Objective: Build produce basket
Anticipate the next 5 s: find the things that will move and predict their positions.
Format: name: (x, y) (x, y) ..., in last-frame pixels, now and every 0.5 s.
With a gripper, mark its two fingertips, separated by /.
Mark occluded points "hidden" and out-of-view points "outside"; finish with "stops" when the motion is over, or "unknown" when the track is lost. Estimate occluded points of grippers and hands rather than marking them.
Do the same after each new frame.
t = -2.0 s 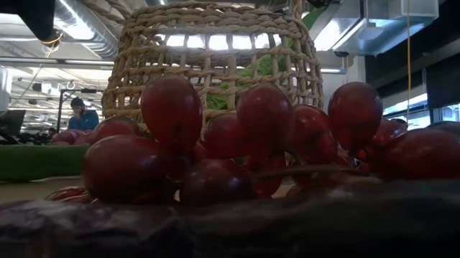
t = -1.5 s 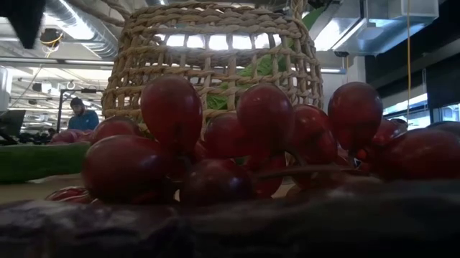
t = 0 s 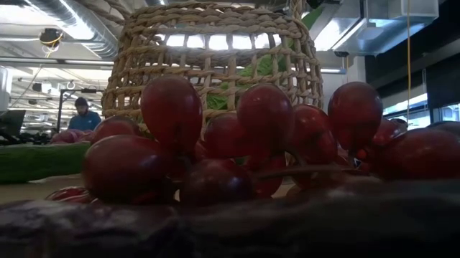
green cucumber: (49, 163) (49, 163) (49, 163) (49, 163) (49, 163) (49, 163) (48, 163) (36, 149) (34, 92) hidden hidden

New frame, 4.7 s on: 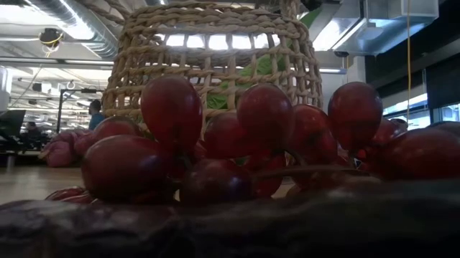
green cucumber: hidden hidden (218, 42) (203, 62) (198, 68) (197, 68) (196, 69) (194, 70) stops
woven wicker basket: (212, 87) (212, 87) (212, 87) (207, 89) (206, 89) (205, 89) (204, 90) (202, 90) stops
corn cob in green husk: (255, 77) (255, 77) (255, 77) (250, 75) (249, 75) (248, 75) (247, 75) (244, 75) stops
black robot gripper: outside outside (194, 49)/(211, 47) (180, 69)/(203, 69) (176, 74)/(200, 74) (175, 75)/(200, 75) (174, 75)/(199, 75) (173, 76)/(201, 76) (172, 78)/(203, 78) stops

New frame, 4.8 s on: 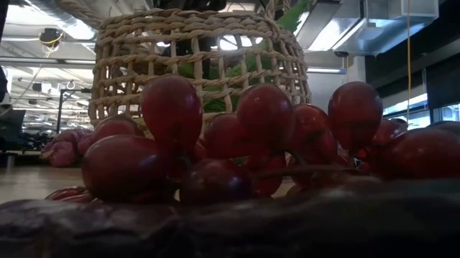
green cucumber: (193, 72) (191, 73) (187, 82) (181, 100) (176, 102) (170, 102) (163, 104) (155, 105) stops
woven wicker basket: (200, 90) (200, 90) (201, 90) (213, 86) (206, 81) (200, 83) (186, 88) (177, 89) stops
corn cob in green husk: (241, 75) (241, 75) (242, 74) (257, 73) (248, 72) (242, 75) (229, 79) (222, 80) stops
black robot gripper: (171, 79)/(206, 79) (170, 79)/(206, 79) (166, 79)/(207, 79) (160, 77)/(204, 77) (164, 72)/(207, 73) (162, 72)/(204, 73) (155, 77)/(192, 77) (151, 79)/(183, 79) (155, 82)/(187, 82) stops

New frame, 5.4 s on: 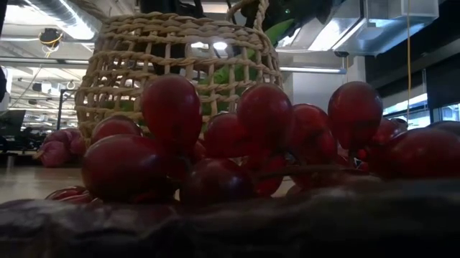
green cucumber: (157, 105) (152, 107) (149, 108) (150, 108) (150, 109) (140, 113) (135, 113) (132, 113) (134, 111) (133, 107) (131, 102)
woven wicker basket: (180, 90) (177, 92) (172, 92) (173, 92) (173, 93) (162, 93) (156, 93) (153, 93) (155, 92) (158, 88) (158, 81)
corn cob in green husk: (224, 82) (219, 83) (213, 81) (215, 82) (214, 83) (204, 83) (198, 81) (195, 79) (199, 81) (203, 82) (204, 81)
black robot gripper: (155, 85)/(184, 85) (153, 86)/(182, 86) (151, 86)/(180, 86) (153, 85)/(182, 85) (155, 85)/(184, 85) (155, 86)/(183, 86) (153, 85)/(181, 85) (153, 85)/(180, 85) (153, 83)/(180, 83) (152, 76)/(180, 76) (151, 65)/(180, 65)

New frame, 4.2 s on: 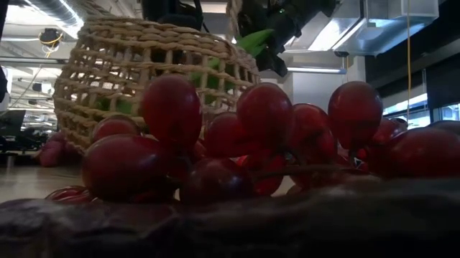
green cucumber: (135, 110) (132, 105) (129, 100) (128, 94) (126, 91) (127, 85) (140, 79) (147, 77) (144, 79) stops
woven wicker basket: (157, 92) (158, 85) (158, 79) (159, 75) (159, 74) (161, 70) (172, 67) (178, 66) (176, 67) stops
corn cob in green husk: (202, 82) (203, 82) (205, 81) (205, 80) (206, 80) (208, 76) (214, 70) (218, 72) (216, 75) stops
black robot gripper: (153, 82)/(180, 82) (152, 71)/(180, 71) (151, 60)/(180, 60) (157, 51)/(187, 51) (162, 43)/(192, 43) (164, 34)/(194, 34) (169, 23)/(200, 23) (171, 20)/(201, 20) stops

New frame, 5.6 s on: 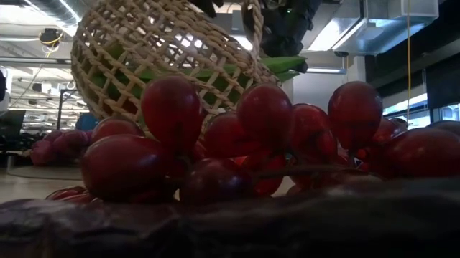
green cucumber: (138, 88) (140, 97) (142, 106) (143, 112) (139, 109) (138, 110) (140, 113) (143, 116) (147, 115) stops
woven wicker basket: (170, 73) (173, 79) (175, 84) (176, 89) (171, 88) (170, 89) (171, 91) (170, 91) (170, 89) stops
corn cob in green husk: (212, 82) (212, 82) (212, 82) (212, 82) (211, 79) (210, 78) (208, 78) (201, 83) (200, 89) stops
black robot gripper: (176, 21)/(211, 17) (173, 26)/(205, 25) (169, 31)/(198, 32) (167, 35)/(194, 39) (170, 37)/(195, 40) (167, 37)/(194, 40) (171, 34)/(198, 38) (173, 37)/(200, 41) (184, 52)/(213, 56) (194, 58)/(222, 61) (195, 54)/(224, 57)

